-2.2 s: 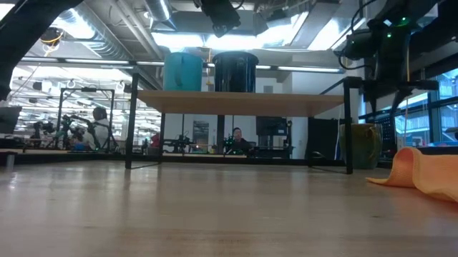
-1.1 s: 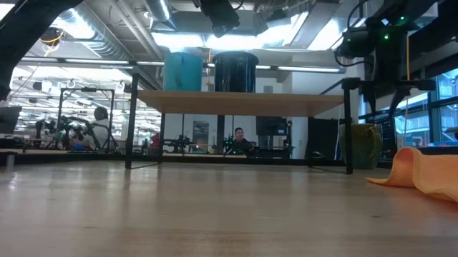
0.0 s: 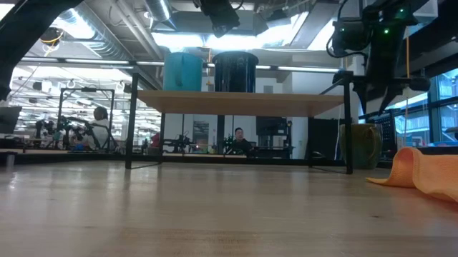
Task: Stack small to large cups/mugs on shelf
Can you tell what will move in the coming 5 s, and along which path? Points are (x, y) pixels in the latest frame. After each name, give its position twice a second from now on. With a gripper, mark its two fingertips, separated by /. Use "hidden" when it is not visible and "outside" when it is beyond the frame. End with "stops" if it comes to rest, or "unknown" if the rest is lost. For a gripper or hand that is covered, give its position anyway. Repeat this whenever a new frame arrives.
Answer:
green-brown ceramic mug: (361, 146) (361, 146) (361, 146) (361, 146) (361, 146) (361, 146) (360, 144) (357, 132) (356, 94) (345, 51) (318, 31)
robot's left gripper: (238, 24)/(237, 20) (238, 24)/(237, 20) (238, 24)/(237, 20) (238, 24)/(237, 20) (238, 24)/(237, 20) (237, 25)/(236, 20) (237, 25)/(236, 20) (237, 25)/(236, 21) (237, 27)/(236, 23) (235, 32)/(234, 29) (221, 51)/(222, 48)
robot's right gripper: (364, 114)/(378, 116) (348, 112)/(360, 114) (377, 120)/(391, 120) (374, 122)/(388, 123) (374, 127)/(387, 128) (370, 136)/(383, 138) (374, 136)/(378, 137) (371, 126)/(375, 127) (370, 84)/(374, 85) (365, 49)/(369, 50) (332, 30)/(335, 32)

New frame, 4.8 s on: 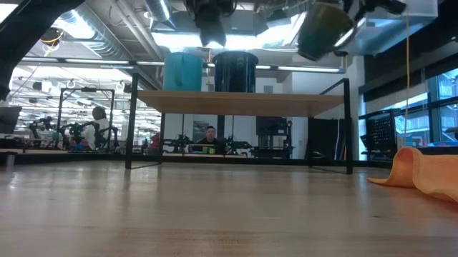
green-brown ceramic mug: (326, 31) (306, 30) (295, 32) (293, 40) (295, 51) (297, 61) (299, 67) stops
robot's left gripper: (226, 45)/(226, 42) (219, 56)/(220, 54) (203, 66)/(204, 65) (204, 65)/(205, 64) (205, 64)/(207, 63) (207, 64)/(208, 62) (207, 64)/(208, 62) (207, 64)/(208, 62) (207, 65)/(208, 63) (201, 89)/(202, 88) (212, 78)/(213, 78)
robot's right gripper: (339, 34)/(343, 35) (320, 25)/(324, 26) (312, 32)/(316, 33) (309, 42)/(313, 43) (313, 55)/(318, 55) (314, 58)/(318, 58) stops

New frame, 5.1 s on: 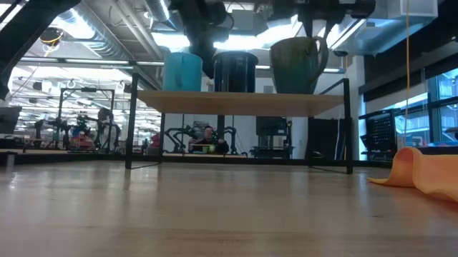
green-brown ceramic mug: (298, 67) (296, 67) (296, 67) (296, 67) (296, 67) (296, 67) (294, 67) (292, 68) (291, 68) stops
robot's left gripper: (213, 78)/(214, 77) (215, 77)/(217, 76) (232, 62)/(232, 60) (253, 37)/(253, 37) (266, 53)/(266, 53) (268, 55)/(268, 55) (270, 53)/(270, 53) (268, 64)/(268, 64) (264, 67)/(264, 67) (268, 63)/(268, 63) (271, 61)/(271, 61)
robot's right gripper: (311, 54)/(319, 55) (306, 45)/(314, 46) (318, 18)/(324, 20) (343, 35)/(343, 35) (352, 54)/(352, 54) (328, 61)/(328, 61) (315, 60)/(315, 60) (312, 61)/(313, 61) (313, 61)/(313, 61) (312, 61)/(312, 61) (308, 60)/(308, 60)

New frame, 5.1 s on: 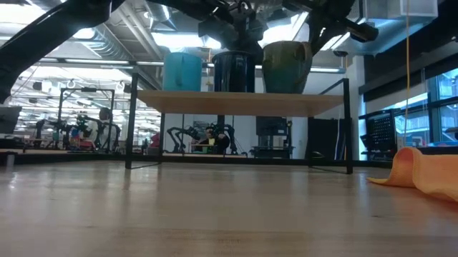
robot's left gripper: (272, 61)/(272, 61) (270, 64)/(270, 64) (263, 75)/(263, 74) (249, 64)/(249, 63) (254, 55)/(254, 54) (257, 50)/(257, 50) (261, 50)/(261, 50) (264, 49)/(264, 48) (255, 57)/(255, 57) (256, 60)/(256, 59) (264, 58)/(264, 57)
robot's right gripper: (306, 60)/(306, 60) (305, 61)/(306, 62) (314, 64)/(318, 66) (325, 64)/(329, 65) (330, 61)/(334, 62) stops

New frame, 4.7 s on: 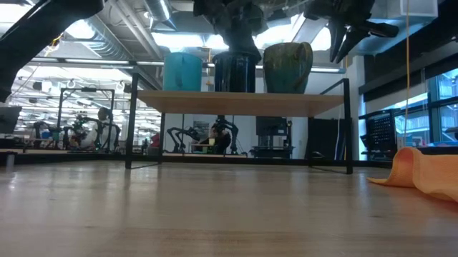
robot's left gripper: (259, 60)/(259, 60) (263, 60)/(263, 60) (254, 67)/(255, 67) (245, 51)/(246, 50) (251, 62)/(251, 62) (261, 60)/(261, 60) (266, 66)/(266, 66) (267, 66)/(267, 65) (271, 63)/(271, 63) (272, 65)/(272, 65) (266, 74)/(267, 73)
robot's right gripper: (331, 63)/(336, 64) (332, 63)/(336, 64) (331, 63)/(336, 64) (323, 53)/(327, 54) (316, 42)/(321, 45) (318, 45)/(322, 47) (325, 47)/(327, 48) (320, 53)/(322, 54) (311, 50)/(313, 51) (308, 53)/(310, 54) (316, 57)/(318, 58)

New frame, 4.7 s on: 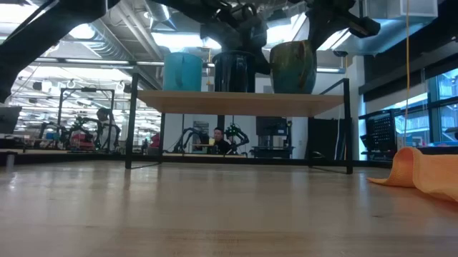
robot's left gripper: (273, 72)/(273, 72) (262, 64)/(263, 63) (250, 9)/(250, 8) outside outside outside outside outside (115, 23)/(114, 22) (113, 46)/(112, 45) (114, 74)/(115, 73)
robot's right gripper: (307, 53)/(309, 54) (320, 55)/(322, 56) outside outside outside outside outside outside outside (361, 0)/(360, 3) (368, 12)/(366, 15)

